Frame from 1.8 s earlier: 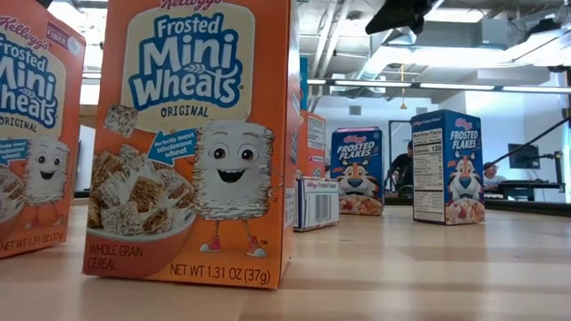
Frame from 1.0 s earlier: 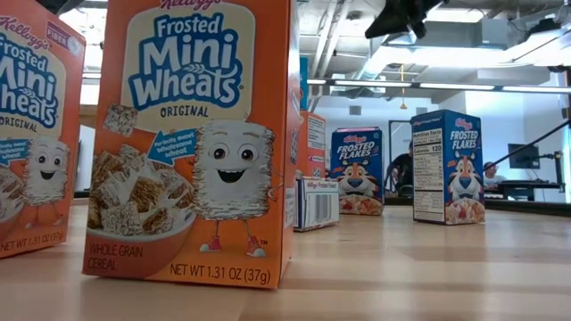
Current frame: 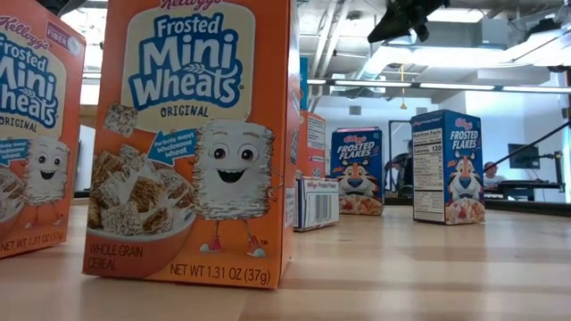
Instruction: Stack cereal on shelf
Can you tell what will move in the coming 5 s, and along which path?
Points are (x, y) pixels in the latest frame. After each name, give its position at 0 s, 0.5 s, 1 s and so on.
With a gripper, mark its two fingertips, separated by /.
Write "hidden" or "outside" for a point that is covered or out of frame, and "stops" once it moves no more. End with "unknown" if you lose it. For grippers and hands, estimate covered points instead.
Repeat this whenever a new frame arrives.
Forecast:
robot's left gripper: (242, 67)/(238, 64) (243, 67)/(239, 63) (242, 67)/(239, 64) (242, 69)/(238, 65) (243, 69)/(240, 64) (246, 68)/(243, 65) (241, 71)/(240, 69) (244, 64)/(243, 62) (216, 42)/(219, 40) (211, 63)/(211, 63) (223, 92)/(223, 92)

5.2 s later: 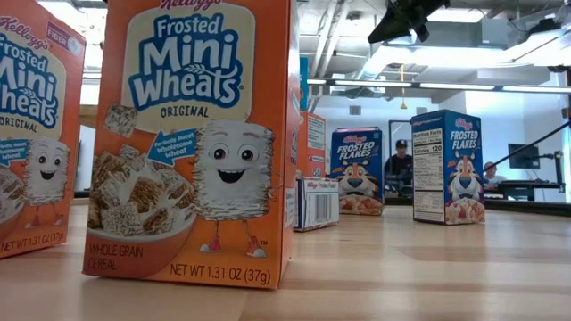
robot's left gripper: (228, 96)/(228, 96) (218, 61)/(218, 61) outside outside outside outside outside outside outside outside outside
robot's right gripper: (367, 41)/(367, 41) (367, 41)/(367, 42) (367, 41)/(368, 42) (371, 48)/(371, 48) (371, 48)/(371, 48) (371, 48)/(371, 48) (372, 49)/(372, 50) stops

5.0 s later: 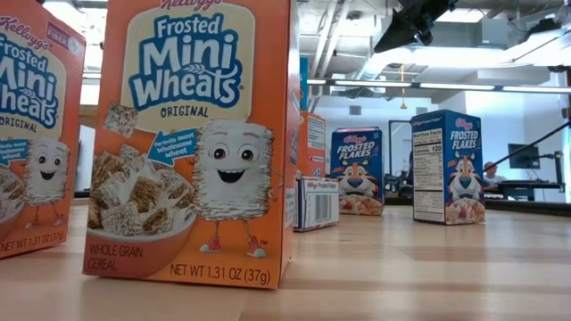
robot's left gripper: outside (24, 17)/(39, 15) (158, 44)/(164, 40) (202, 43)/(204, 36) (221, 19)/(222, 12) (229, 33)/(229, 28) (219, 61)/(217, 58) (227, 70)/(224, 68) (232, 68)/(229, 66) (235, 68)/(230, 65) (239, 69)/(233, 67)
robot's right gripper: (374, 52)/(374, 52) (374, 52)/(374, 52) (374, 52)/(374, 52) (372, 50)/(373, 50) (368, 43)/(369, 43) (369, 43)/(369, 44) (362, 64)/(362, 64) stops

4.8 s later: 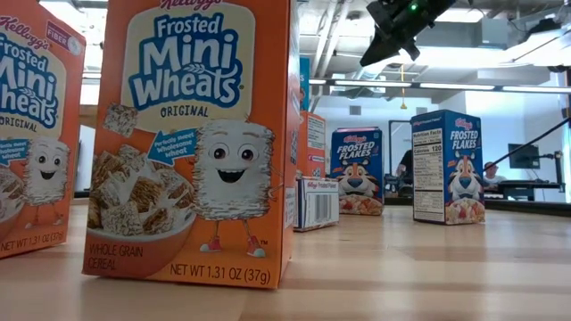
robot's left gripper: (237, 69)/(230, 66) (238, 69)/(233, 67) (245, 66)/(239, 65) (244, 67)/(237, 64) (250, 53)/(245, 51) (247, 21)/(240, 5) (239, 59)/(239, 58) (248, 56)/(248, 56) outside outside outside
robot's right gripper: (359, 64)/(360, 65) (359, 64)/(360, 65) (359, 64)/(360, 65) (359, 64)/(360, 65) (359, 64)/(360, 65) (360, 66)/(360, 66) (360, 66)/(360, 66) (343, 78)/(344, 78) (307, 88)/(308, 88) (304, 80)/(305, 81) (310, 80)/(311, 81)

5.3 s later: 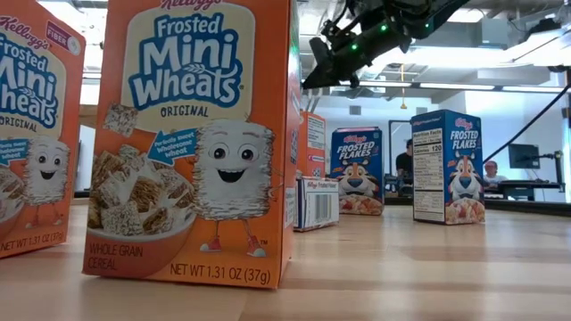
robot's left gripper: outside outside outside outside outside outside outside outside outside (295, 38)/(282, 18) (309, 91)/(294, 81)
robot's right gripper: (302, 86)/(302, 86) (306, 79)/(307, 79) (307, 88)/(307, 88) (299, 90)/(299, 90) (318, 71)/(319, 71) (366, 57)/(367, 60) (409, 57)/(405, 62) (410, 111)/(412, 114) (417, 101)/(418, 107) (442, 102)/(440, 106) (466, 83)/(466, 90)

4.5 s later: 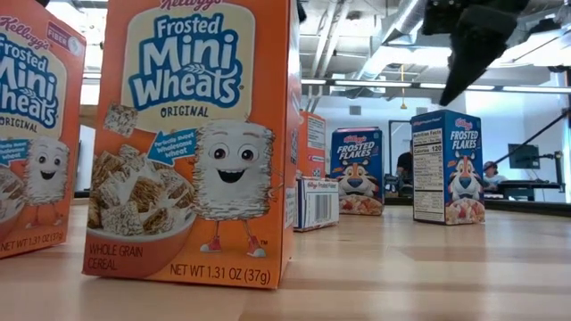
orange Mini-Wheats cereal box: (301, 165) (301, 165) (301, 165) (301, 165) (300, 154) (295, 126) (280, 55) hidden hidden hidden hidden
robot's left gripper: (295, 38)/(282, 18) (309, 91)/(294, 81) (311, 103)/(296, 95) (306, 122)/(288, 117) (303, 129)/(288, 128) (304, 100)/(295, 94) (273, 11)/outside outside (204, 10)/(202, 9) (208, 33)/(206, 32) (214, 63)/(211, 62)
robot's right gripper: (442, 102)/(440, 106) (466, 83)/(466, 90) (468, 87)/(469, 94) (469, 87)/(469, 94) (469, 87)/(469, 94) (468, 87)/(469, 94) (469, 87)/(468, 94) (467, 86)/(465, 92) (454, 86)/(456, 93) (447, 94)/(455, 99) (445, 96)/(455, 100)

